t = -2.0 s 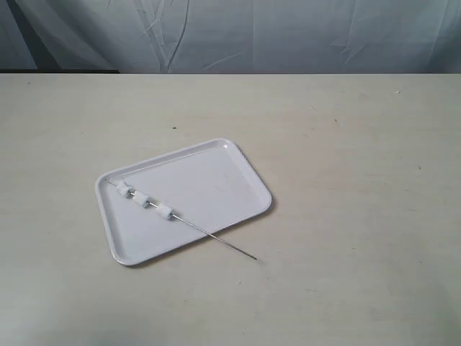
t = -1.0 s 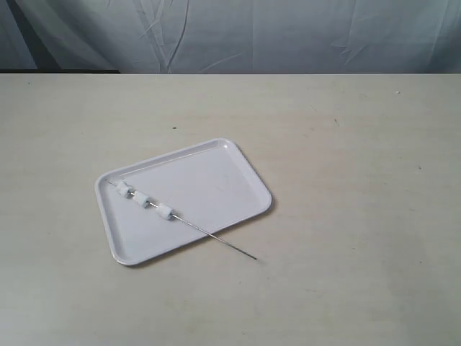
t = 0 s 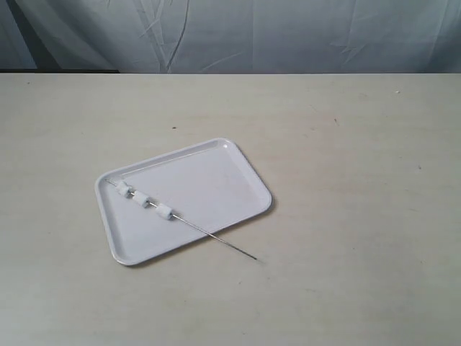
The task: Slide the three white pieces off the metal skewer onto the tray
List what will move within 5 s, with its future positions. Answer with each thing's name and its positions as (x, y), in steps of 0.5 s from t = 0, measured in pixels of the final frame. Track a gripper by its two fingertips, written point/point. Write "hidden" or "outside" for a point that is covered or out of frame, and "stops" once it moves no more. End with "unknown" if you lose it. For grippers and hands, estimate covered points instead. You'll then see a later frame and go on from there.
metal skewer: (181, 219) (181, 219) (181, 219) (181, 219) (181, 219) (182, 220) (185, 219) (191, 211) (217, 188) (256, 209) (249, 211)
white marshmallow piece: (124, 190) (124, 190) (124, 190) (124, 190) (124, 190) (125, 188) (129, 188) (135, 178) (152, 146) (190, 153) (188, 144)
white marshmallow piece: (141, 199) (141, 199) (141, 199) (141, 199) (141, 199) (142, 197) (147, 198) (152, 189) (172, 160) (210, 171) (206, 165)
white marshmallow piece: (165, 211) (165, 211) (165, 211) (165, 211) (165, 211) (165, 210) (169, 210) (174, 202) (198, 176) (236, 192) (229, 190)
robot's left gripper: outside outside (138, 103)/(138, 103) (117, 175)/(117, 175) (95, 172)/(101, 175) (98, 174)/(105, 176) (100, 174)/(106, 177) (118, 176)/(125, 178) (124, 178)/(151, 170) (159, 186)/(174, 159) (166, 163)/(171, 131)
robot's right gripper: outside outside (277, 100)/(278, 99) (217, 212)/(221, 207) (204, 243)/(214, 227) (211, 250)/(222, 235) (219, 256)/(231, 241) (224, 244)/(225, 244) (266, 230)/(267, 229) (299, 250)/(300, 249) (283, 261)/(284, 260)

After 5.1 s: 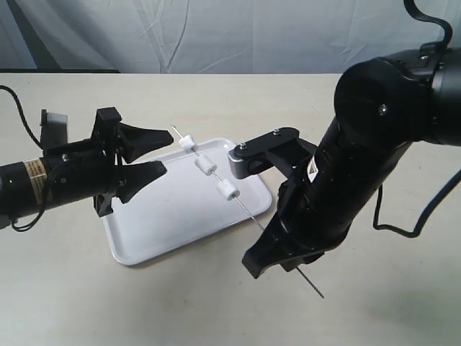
metal skewer: (248, 211) (238, 217) (232, 217) (229, 216) (238, 222) (258, 238) (252, 234) (227, 218) (211, 217) (204, 218) (210, 226)
white marshmallow piece: (187, 143) (176, 146) (173, 147) (173, 146) (174, 160) (175, 197) (175, 212) stops
white marshmallow piece: (205, 164) (195, 168) (190, 167) (189, 166) (199, 171) (222, 186) (218, 184) (196, 169) (183, 169) (175, 169) (162, 168)
white marshmallow piece: (228, 190) (217, 194) (212, 193) (210, 193) (221, 200) (244, 217) (238, 213) (213, 196) (197, 194) (190, 195) (196, 203)
robot's left gripper: (168, 167)/(174, 136) (173, 152)/(176, 121) (175, 158)/(180, 129) (177, 149)/(179, 139) (174, 142)/(175, 134) (160, 178)/(166, 172) (174, 173)/(184, 164) (186, 167)/(193, 155) (182, 167)/(189, 155) (184, 165)/(189, 156) (164, 152)/(168, 144)
robot's right gripper: (282, 263)/(283, 262) (271, 270)/(272, 270) (265, 272)/(266, 272) (262, 270)/(263, 270) (288, 311)/(289, 310) (307, 320)/(308, 320) (287, 299)/(288, 298) (252, 271)/(253, 270) (230, 279)/(231, 279) (229, 279)/(230, 279) (238, 293)/(239, 292)

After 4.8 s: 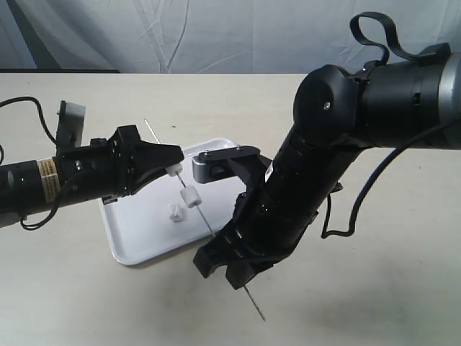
metal skewer: (205, 219) (219, 237) (227, 241) (223, 228) (218, 200) (203, 185) (185, 187) (177, 188) (177, 187) (178, 219) (185, 246)
white marshmallow piece: (174, 168) (144, 169) (122, 187) (141, 213) (149, 223) stops
white marshmallow piece: (191, 196) (205, 214) (212, 218) (211, 205) (210, 179) (199, 164) (181, 168) (173, 170) (172, 167) (150, 147) (119, 139)
robot's left gripper: (181, 162)/(185, 154) (139, 142)/(142, 133) (124, 181)/(132, 175) (134, 192)/(150, 187) (166, 164)/(175, 154) (173, 158)/(178, 145) (176, 168)/(181, 155) (178, 169)/(181, 160) (177, 163)/(179, 156) (156, 142)/(158, 133) (119, 134)/(121, 125)
robot's right gripper: (231, 283)/(232, 282) (260, 316)/(261, 315) (256, 304)/(257, 303) (250, 298)/(251, 298) (227, 249)/(228, 249) (207, 248)/(208, 248) (188, 255)/(189, 255) (185, 259)/(186, 259) (185, 258)/(186, 258) (190, 289)/(191, 289) (218, 326)/(219, 325)

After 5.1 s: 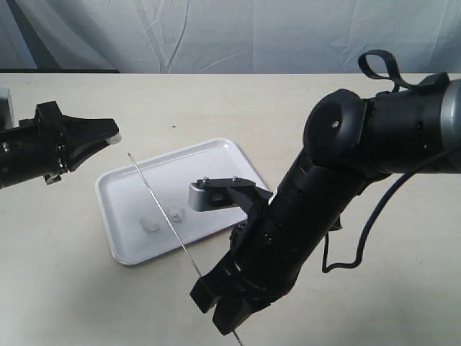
metal skewer: (187, 251) (195, 231) (203, 213) (204, 210) (205, 213) (214, 209) (225, 204) (246, 194) (272, 185) (282, 182) (282, 182)
white marshmallow piece: (113, 138) (122, 181) (130, 222) stops
robot's left gripper: (117, 134)/(119, 125) (133, 183)/(141, 181) (122, 181)/(137, 182) (119, 144)/(134, 143) (32, 74)/(48, 75) outside outside outside outside/(9, 215) stops
robot's right gripper: (219, 329)/(220, 329) (243, 276)/(244, 275) (226, 262)/(227, 261) (227, 256)/(228, 255) (212, 259)/(230, 251) (227, 180)/(246, 168) (357, 47)/(384, 31) (408, 256)/(419, 229) (371, 302)/(385, 278) (383, 279)/(399, 256) outside

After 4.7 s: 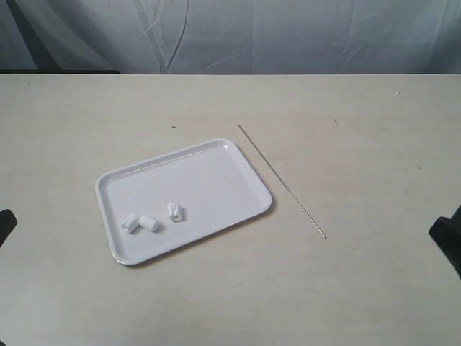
robot's left gripper: outside/(10, 215) outside/(10, 215) outside/(12, 217) outside/(15, 219) outside outside outside outside outside stops
robot's right gripper: (427, 231)/(449, 217) outside outside outside outside outside outside stops

